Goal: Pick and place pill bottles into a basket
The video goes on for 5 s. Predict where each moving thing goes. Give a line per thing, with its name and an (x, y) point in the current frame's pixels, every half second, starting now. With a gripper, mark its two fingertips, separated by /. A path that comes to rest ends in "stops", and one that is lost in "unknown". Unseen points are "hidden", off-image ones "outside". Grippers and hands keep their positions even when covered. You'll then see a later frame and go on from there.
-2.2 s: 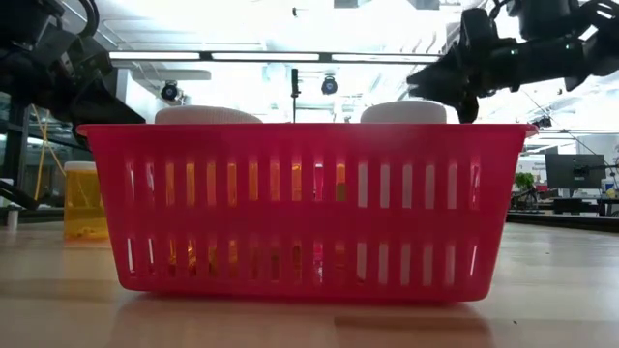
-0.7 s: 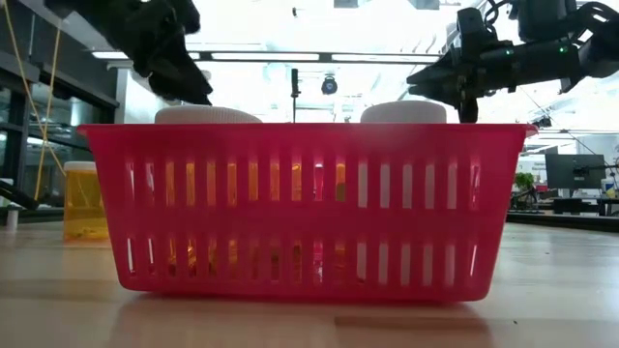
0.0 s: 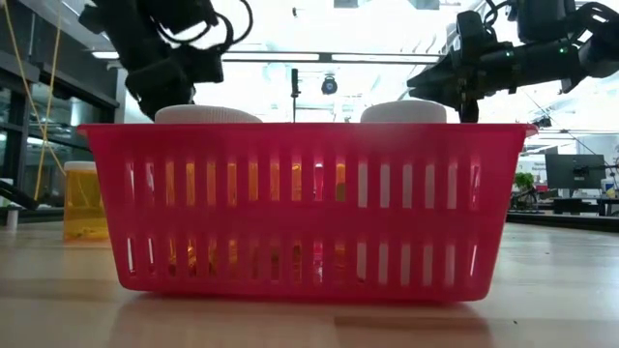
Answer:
robot's left gripper: (206, 156)/(203, 153) (205, 173)/(205, 170) (204, 184)/(200, 181) (205, 198)/(198, 199) (208, 197)/(202, 199) (208, 197)/(202, 199) (208, 197)/(202, 199) (208, 197)/(202, 199) (208, 197)/(202, 199) (217, 187)/(212, 186) (240, 152)/(238, 148)

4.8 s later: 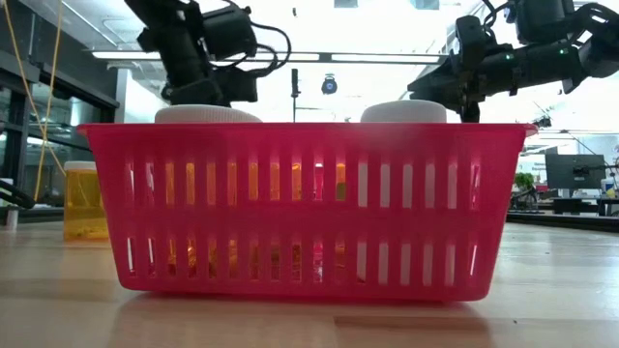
amber pill bottle with white cap: hidden (244, 124) (255, 75) (251, 43) (250, 23) (264, 22) (287, 14) (309, 7) (321, 7) (317, 18) (310, 38)
robot's left gripper: (233, 166)/(231, 164) (250, 126)/(250, 118) (264, 83)/(261, 67) (267, 53)/(261, 27) (257, 37)/(253, 3) (274, 36)/outside (272, 8)/outside outside outside (330, 22)/outside (328, 58)/outside
robot's right gripper: (408, 88)/(409, 95) (409, 91)/(411, 98) (413, 101)/(416, 107) (416, 113)/(419, 118) (416, 115)/(420, 120) (417, 117)/(421, 122) (420, 126)/(423, 131) (422, 131)/(426, 135) (424, 138)/(428, 142) stops

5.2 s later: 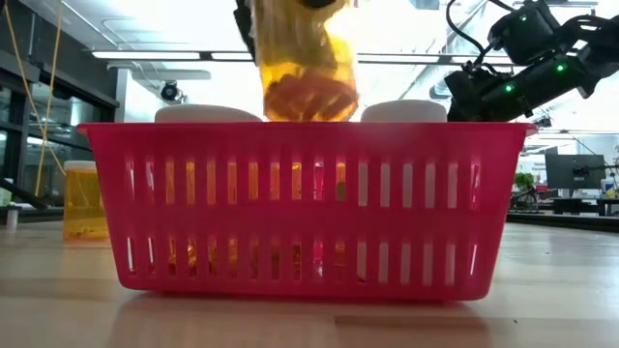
amber pill bottle with white cap: (306, 48) (308, 58) (310, 75) (309, 92) (304, 121) (299, 182) stops
robot's left gripper: (320, 70)/outside (319, 79)/(314, 13) (327, 92)/(321, 33) (326, 118)/(316, 69) (323, 126)/(310, 69) (322, 127)/(307, 63) (356, 53)/outside (237, 58)/(228, 29) outside (198, 18)/outside (141, 107)/(109, 68)

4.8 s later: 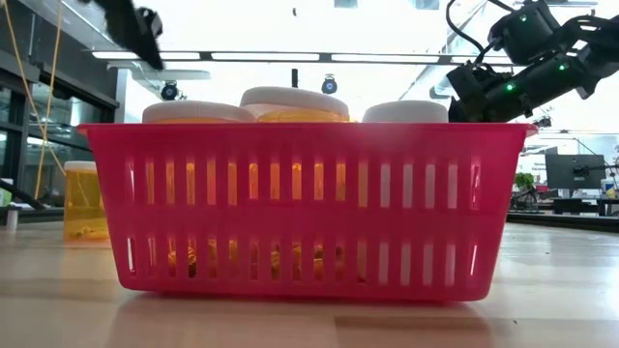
amber pill bottle with white cap: (87, 201) (87, 201) (87, 201) (87, 201) (87, 201) (87, 201) (87, 201) (92, 196) (103, 185) (147, 126) (177, 75)
robot's left gripper: (163, 71)/(144, 36) (124, 134)/(84, 104) (128, 160)/(81, 132) (121, 199)/(63, 190) (129, 204)/(68, 199) (134, 202)/(77, 200) (135, 201)/(86, 201) (130, 201)/(89, 201) (130, 198)/(94, 197) (176, 141)/(146, 126) (210, 93)/(184, 68)

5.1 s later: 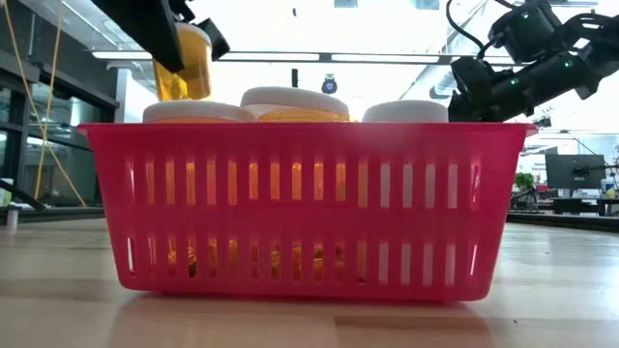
amber pill bottle with white cap: (182, 67) (194, 57) (198, 67) (157, 107) (58, 195) (61, 204) (63, 213) stops
robot's left gripper: (211, 94)/(183, 68) (224, 89)/(191, 56) (230, 96)/(198, 59) (241, 93)/(210, 52) (247, 103)/(224, 72) (199, 139)/(166, 119) (166, 141)/(117, 102) (212, 112)/(201, 96) (218, 131)/(213, 125) (230, 146)/(225, 139) (254, 151)/(250, 144)
robot's right gripper: (422, 137)/(425, 142) (424, 142)/(427, 147) (429, 150)/(432, 155) (430, 151)/(433, 155) (431, 154)/(435, 158) (432, 155)/(435, 159) (432, 155)/(435, 159) (432, 155)/(436, 160) (433, 156)/(436, 160) stops

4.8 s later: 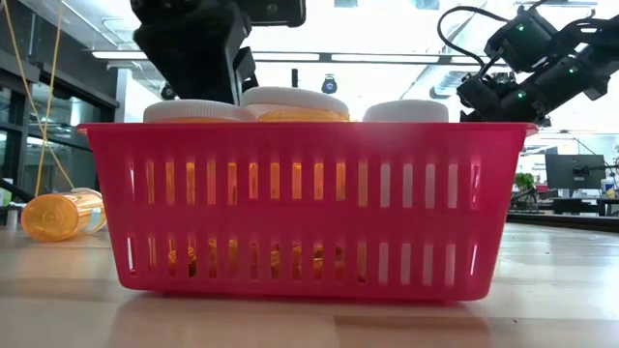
robot's left gripper: (238, 146)/(236, 144) (247, 172)/(245, 169) (228, 144)/(211, 131) (190, 89)/(187, 78) (115, 116)/(136, 110) (149, 120)/(185, 109) (96, 129)/(148, 127) (66, 164)/(116, 166) (46, 163)/(96, 168) (37, 174)/(115, 183) (33, 200)/(105, 215)
robot's right gripper: (435, 159)/(439, 163) (437, 162)/(440, 166) (438, 163)/(441, 167) (438, 163)/(441, 167) (438, 163)/(441, 167) (439, 164)/(442, 168) (439, 164)/(442, 168) (440, 166)/(443, 169) stops

